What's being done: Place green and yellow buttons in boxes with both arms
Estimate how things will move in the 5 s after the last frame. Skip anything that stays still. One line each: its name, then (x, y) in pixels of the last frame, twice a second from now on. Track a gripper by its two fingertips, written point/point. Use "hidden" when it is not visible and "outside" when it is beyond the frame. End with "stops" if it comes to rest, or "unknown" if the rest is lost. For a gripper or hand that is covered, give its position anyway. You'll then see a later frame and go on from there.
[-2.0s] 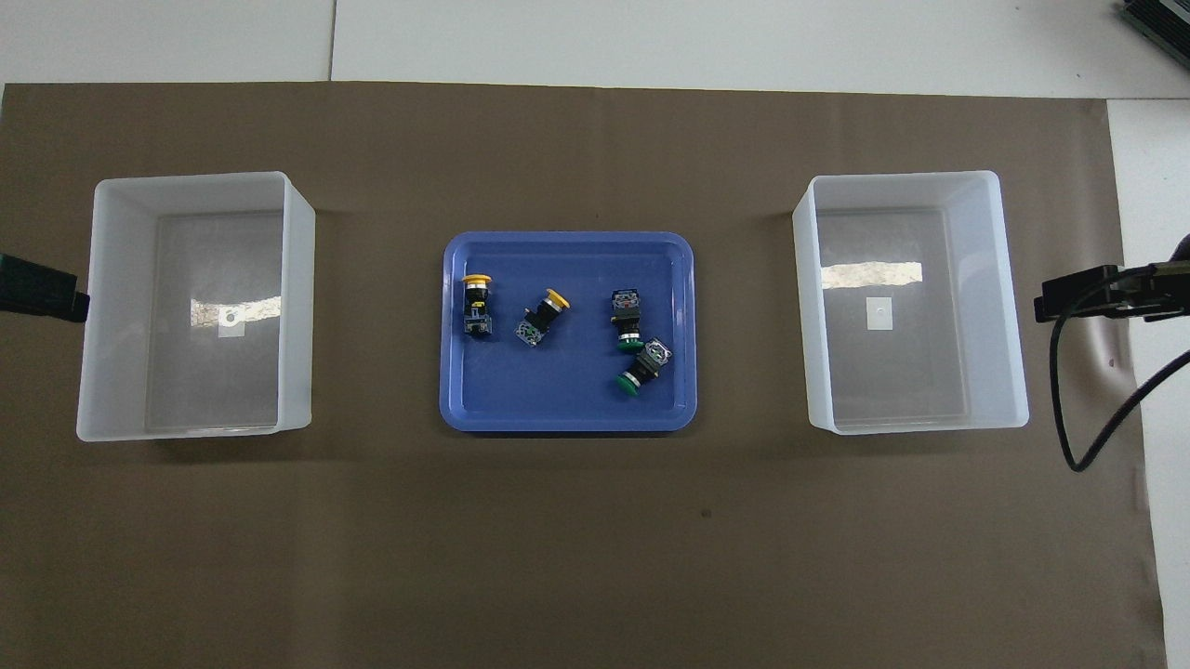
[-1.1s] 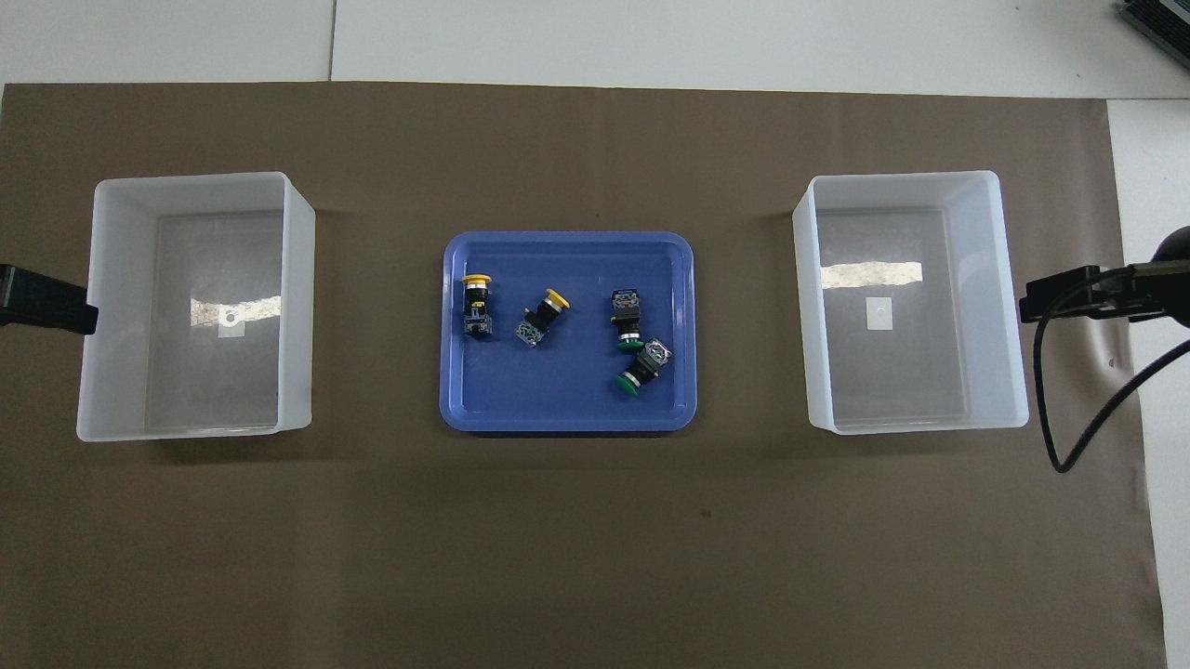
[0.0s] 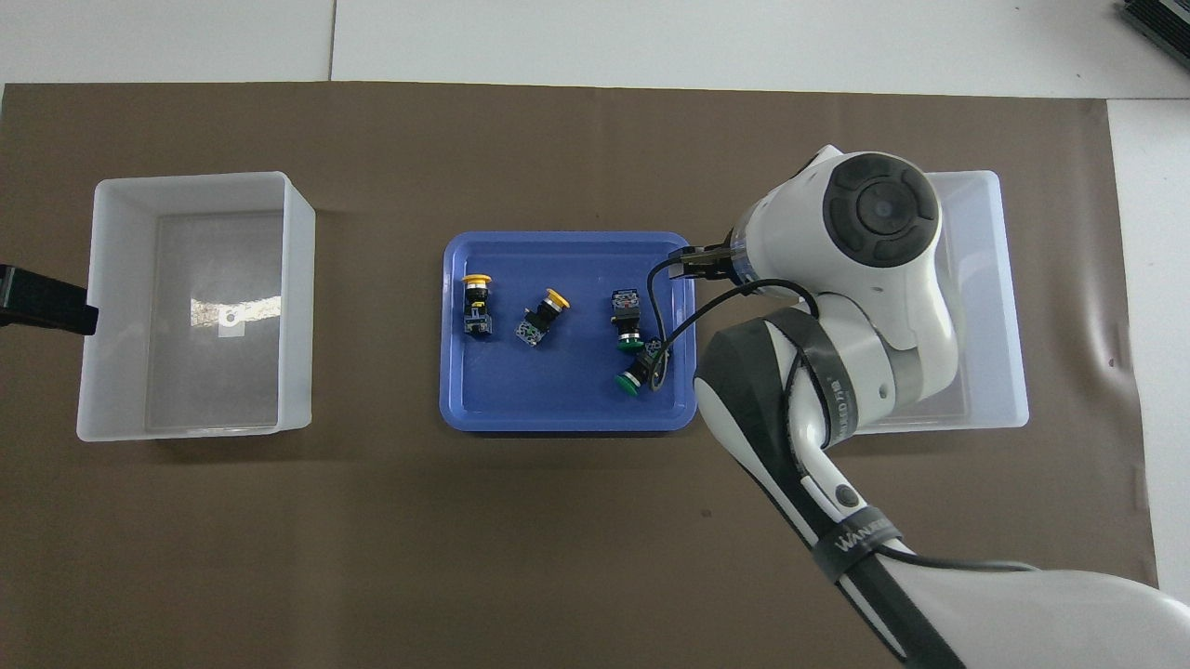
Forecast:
green push button: (627, 320) (627, 320) (627, 320) hidden (701, 273) (835, 262) (896, 285) (900, 292) (900, 292) hidden (900, 292)
robot's left gripper: (81, 319)/outside (81, 319)/outside (81, 319)/outside (81, 319)/outside (81, 319)/outside (81, 319)/outside (94, 320)/outside (281, 321)/(184, 300) (428, 336)/(350, 323) (480, 315)/(410, 310) (505, 319)/(444, 319)
robot's right gripper: (757, 262)/(684, 267) (678, 284)/(613, 295) (662, 292)/(604, 303) (647, 297)/(620, 302) (738, 247)/(705, 246) (894, 244)/(863, 246) (927, 267)/(899, 272) (935, 268)/(883, 278) (917, 241)/(846, 240) (794, 282)/(727, 254) (704, 346)/(647, 310)

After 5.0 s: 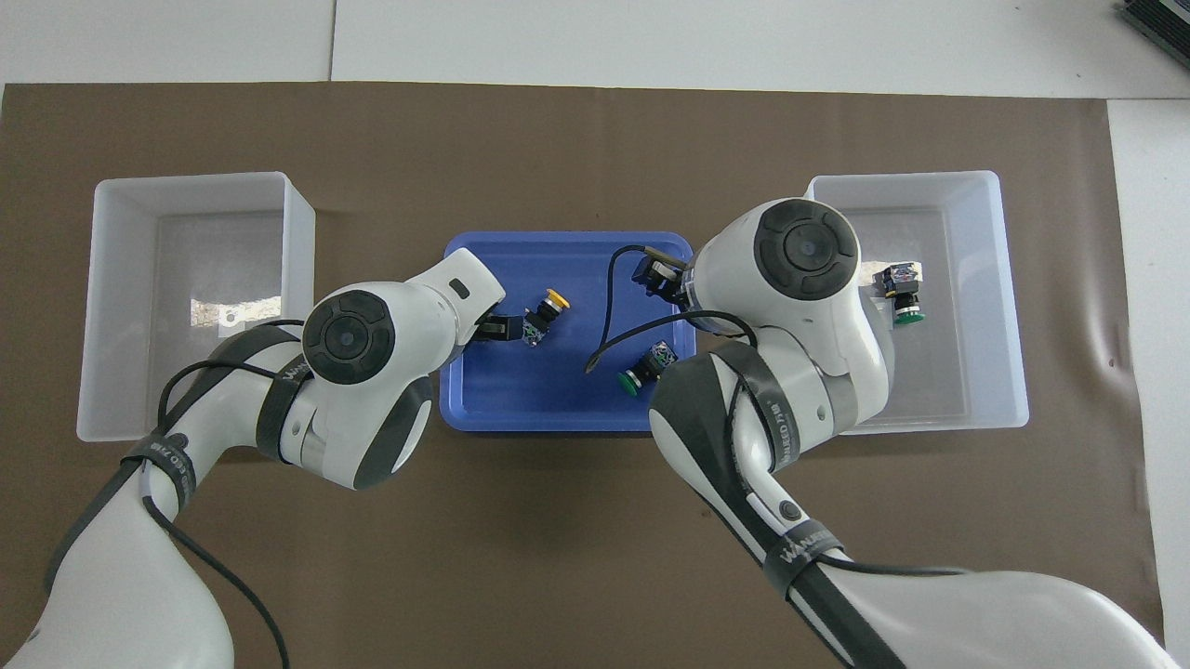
green push button: (645, 366) (644, 367) (639, 369) (637, 369) (635, 367) (665, 352) (761, 306) (882, 328) (883, 346) (874, 351) (874, 351)
yellow push button: hidden hidden hidden (354, 240) (211, 220) (181, 241) (218, 242) (231, 233) (232, 232) hidden hidden
robot's left gripper: (504, 319)/(444, 319) (508, 322)/(463, 323) (485, 314)/(462, 315) (372, 257)/(347, 261) (214, 243)/(187, 244) (194, 271)/(168, 271) (232, 257)/(208, 257) (248, 244)/(193, 245) (248, 213)/(170, 211) (380, 214)/(303, 215) (469, 229)/(396, 234)
robot's right gripper: (704, 347)/(647, 310) (674, 364)/(623, 324) (664, 371)/(618, 336) (666, 375)/(618, 340) (668, 377)/(621, 343) (656, 367)/(635, 352) (822, 284)/(793, 276) (915, 310)/(888, 315) (895, 339)/(871, 347) (918, 324)/(861, 342) (959, 279)/(888, 281)

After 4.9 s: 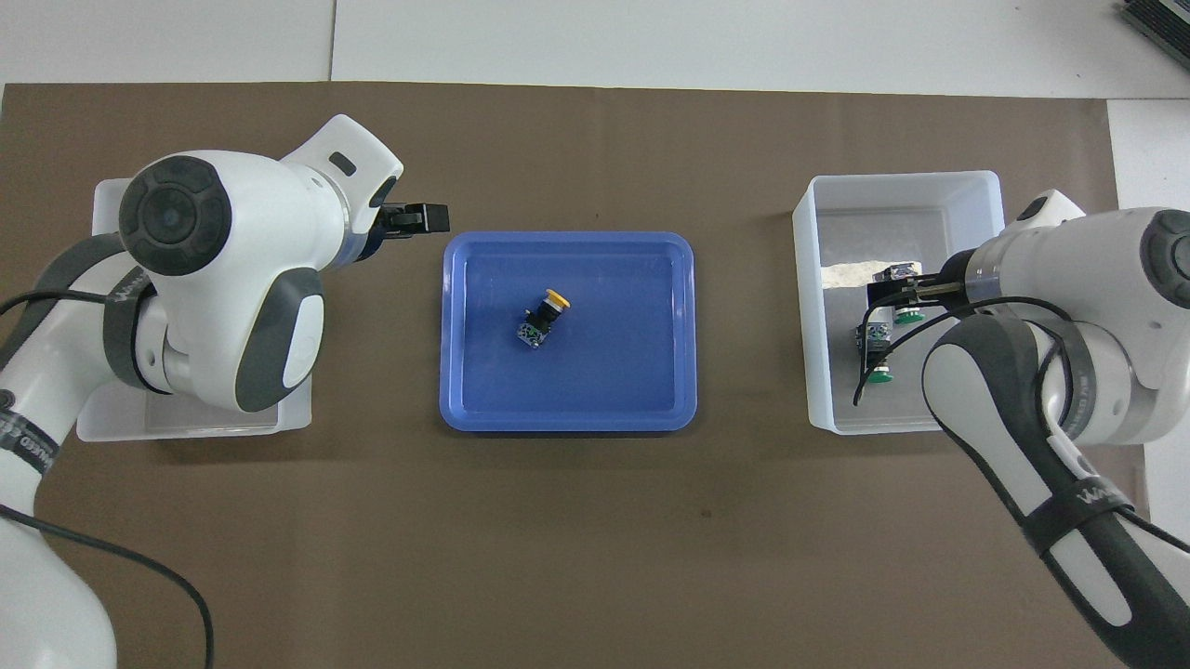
yellow push button: (543, 316) (543, 316) hidden hidden (342, 249) (246, 246) (187, 279) (202, 310) (219, 318) stops
robot's left gripper: (429, 218)/(354, 223) (550, 282)/(483, 277) (574, 324)/(514, 306) (551, 319)/(525, 310) (401, 260)/(368, 257) (248, 245)/(213, 249) (189, 273)/(156, 282) (214, 312)/(184, 322) (236, 306)/(191, 322) (236, 277)/(165, 286) (264, 283)/(185, 277)
robot's right gripper: (945, 287)/(877, 293) (1035, 264)/(952, 260) (1175, 289)/(1075, 276) (1151, 308)/(1053, 293) (1145, 309)/(1047, 296) (1142, 310)/(1044, 298) (1143, 310)/(1045, 298) (1144, 311)/(1045, 298) (1165, 319)/(1064, 306) stops

